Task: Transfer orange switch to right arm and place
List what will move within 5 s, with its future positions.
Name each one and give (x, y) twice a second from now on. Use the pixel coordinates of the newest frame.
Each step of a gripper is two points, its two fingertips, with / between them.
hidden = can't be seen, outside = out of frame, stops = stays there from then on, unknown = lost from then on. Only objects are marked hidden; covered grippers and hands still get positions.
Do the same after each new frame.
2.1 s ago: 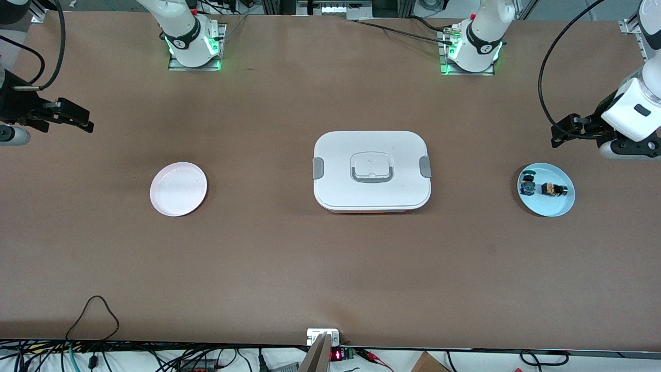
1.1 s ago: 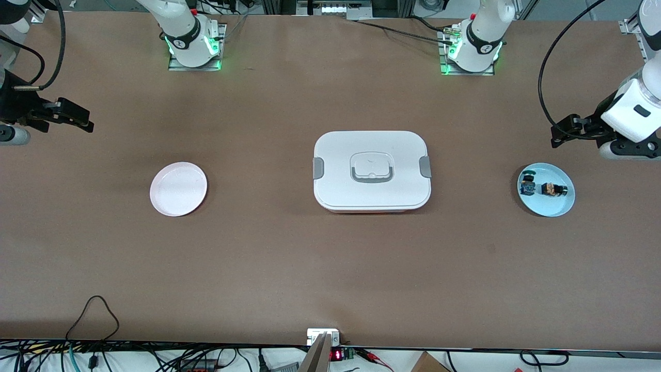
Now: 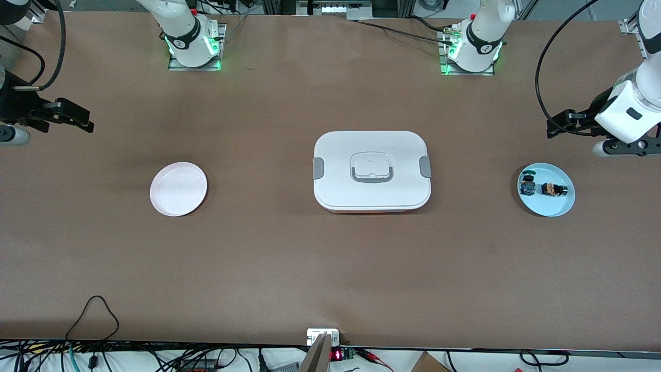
orange and black switch: (555, 190) (555, 190) (555, 190) (555, 190) (555, 190) (555, 190) (555, 190) (548, 187) (529, 180) (510, 173) (458, 163)
robot's left gripper: (550, 134)/(590, 133) (551, 134)/(588, 131) (565, 165)/(596, 167) (550, 183)/(579, 187) (548, 190)/(577, 195) (545, 188)/(572, 192) (545, 188)/(567, 192) (547, 191)/(568, 194) (560, 187)/(583, 193) (524, 171)/(544, 185) (451, 147)/(460, 168)

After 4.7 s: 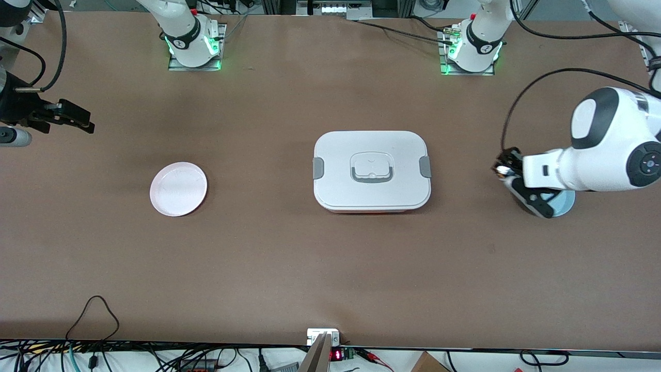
orange and black switch: (504, 170) (438, 160) (373, 150) (324, 142) (307, 137) (294, 133) stops
robot's left gripper: (499, 164)/(516, 180) (435, 143)/(440, 167) (372, 132)/(370, 163) (313, 126)/(315, 159) (294, 117)/(296, 149) stops
robot's right gripper: (50, 129)/(91, 130) (51, 129)/(91, 130) (89, 131)/(121, 126) (158, 131)/(172, 120) (212, 125)/(208, 115) (256, 131)/(250, 122) (283, 131)/(279, 124) (297, 131)/(296, 121) (299, 131)/(297, 122) stops

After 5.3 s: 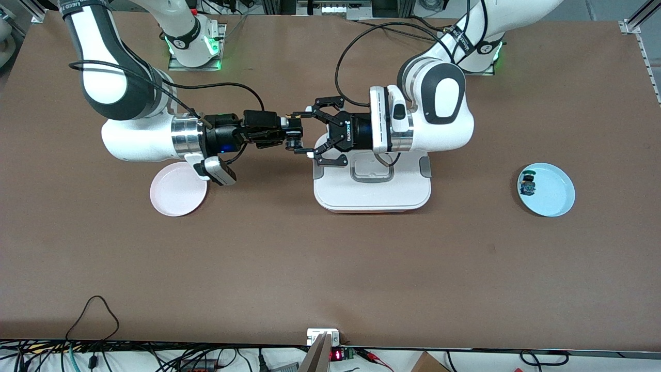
orange and black switch: (293, 133) (291, 138) (284, 143) (264, 148) (230, 154) (185, 165) (175, 176) (173, 183) (176, 189) stops
robot's left gripper: (293, 117)/(294, 150) (300, 115)/(302, 158) (350, 115)/(346, 159) (391, 119)/(387, 157) (440, 119)/(452, 152) (486, 111)/(518, 133) (541, 141)/(588, 150) (555, 139)/(599, 143) stops
robot's right gripper: (303, 131)/(302, 124) (301, 137)/(299, 129) (297, 140)/(295, 132) (271, 148)/(273, 138) (227, 157)/(234, 146) (178, 169)/(184, 156) (168, 184)/(171, 171) (168, 191)/(170, 179) (172, 197)/(173, 186) (176, 196)/(177, 185) (171, 199)/(174, 178)

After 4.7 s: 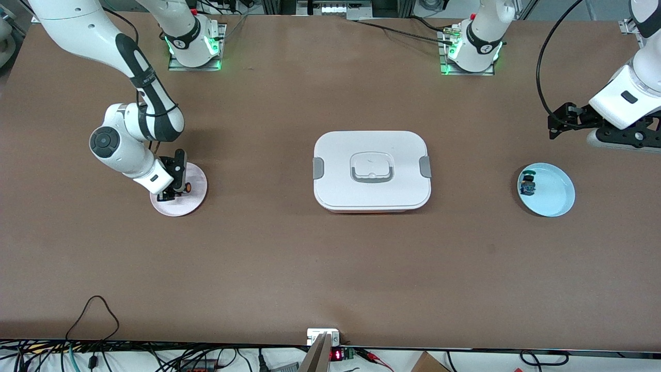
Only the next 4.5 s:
robot's left gripper: (552, 136)/(596, 140) (552, 136)/(596, 140) (552, 136)/(596, 140) (552, 136)/(596, 140) (551, 136)/(596, 140) (550, 135)/(594, 139) (539, 137)/(582, 143) (541, 149)/(584, 155) stops
robot's right gripper: (176, 195)/(177, 183) (161, 202)/(165, 176) (138, 206)/(145, 176) (126, 196)/(147, 167) (141, 169)/(171, 153) (106, 157)/(141, 145) (59, 151)/(98, 148) (52, 141)/(92, 141) (65, 148)/(102, 148) (49, 134)/(89, 134)

